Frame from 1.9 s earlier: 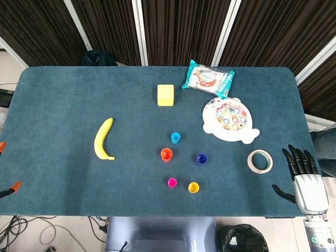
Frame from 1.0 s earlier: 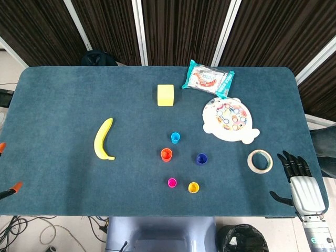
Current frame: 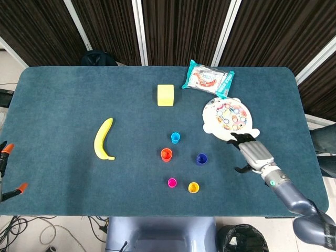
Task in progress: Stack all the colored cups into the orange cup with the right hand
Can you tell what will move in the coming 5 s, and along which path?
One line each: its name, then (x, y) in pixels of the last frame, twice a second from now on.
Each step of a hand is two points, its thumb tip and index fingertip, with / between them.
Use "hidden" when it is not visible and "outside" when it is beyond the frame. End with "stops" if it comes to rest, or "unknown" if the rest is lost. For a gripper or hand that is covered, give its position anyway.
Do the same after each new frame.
dark blue cup: (202, 159) (202, 159) (202, 159) (202, 159) (200, 159) (199, 155) (188, 149) (176, 151) (171, 150) (169, 151) (168, 152)
right robot hand: (235, 169)/(227, 142) (218, 167)/(211, 145) (207, 166)/(200, 148) (204, 165)/(200, 151) (202, 165)/(198, 152) (200, 161)/(197, 150) (189, 155)/(185, 143) (177, 156)/(172, 145) (173, 156)/(168, 144) (171, 157)/(167, 145) (170, 158)/(166, 146)

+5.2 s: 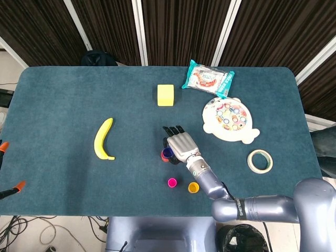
yellow cup: (194, 187) (194, 187) (194, 187) (194, 187) (194, 187) (194, 187) (194, 187) (194, 187) (193, 188) (190, 179) (181, 163)
right robot hand: (170, 159)/(165, 147) (170, 163)/(166, 151) (177, 162)/(167, 134) (203, 165)/(193, 136) (215, 191)/(201, 162) (206, 198)/(193, 172) (200, 196)/(191, 177) (198, 196)/(190, 181) (196, 194)/(190, 182) (192, 185)/(187, 173) (183, 169)/(178, 157)

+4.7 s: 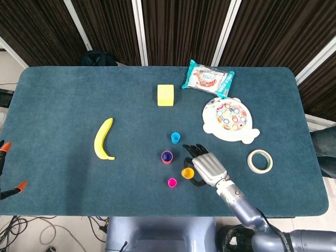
yellow cup: (188, 173) (176, 156) (173, 155) (170, 156) (168, 157) stops
right robot hand: (191, 179)/(185, 167) (178, 162)/(174, 150) (175, 160)/(170, 148) (173, 162)/(168, 150) (171, 164)/(166, 150) (172, 159)/(164, 136) (175, 151)/(168, 125) (177, 147)/(172, 127) (176, 146)/(173, 131) stops

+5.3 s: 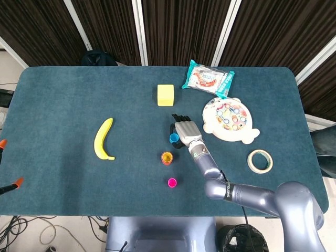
light blue cup: (174, 138) (172, 140) (172, 149) (170, 154) (169, 155) (168, 156) stops
right robot hand: (174, 144)/(171, 133) (172, 145)/(169, 134) (173, 155)/(168, 144) (171, 159)/(166, 148) (170, 161)/(165, 150) (169, 162)/(164, 151) (168, 163)/(163, 150) (170, 165)/(159, 141) (180, 174)/(168, 150) (188, 189)/(175, 168) (185, 192)/(173, 174)

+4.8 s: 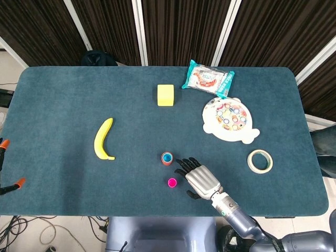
pink cup: (172, 183) (172, 183) (172, 183) (172, 182) (171, 182) (171, 182) (172, 171) (170, 159) (169, 154) (169, 154) (168, 156)
right robot hand: (187, 192)/(175, 172) (182, 192)/(171, 176) (177, 191)/(168, 177) (174, 188)/(167, 177) (172, 187)/(166, 177) (172, 187)/(166, 176) (172, 176)/(167, 165) (171, 164)/(165, 153) (170, 160)/(165, 149) (170, 160)/(165, 149) (168, 162)/(164, 151)

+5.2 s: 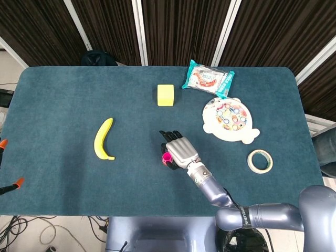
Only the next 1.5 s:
right robot hand: (167, 163)/(163, 152) (168, 164)/(160, 148) (175, 158)/(167, 138) (229, 159)/(229, 133)

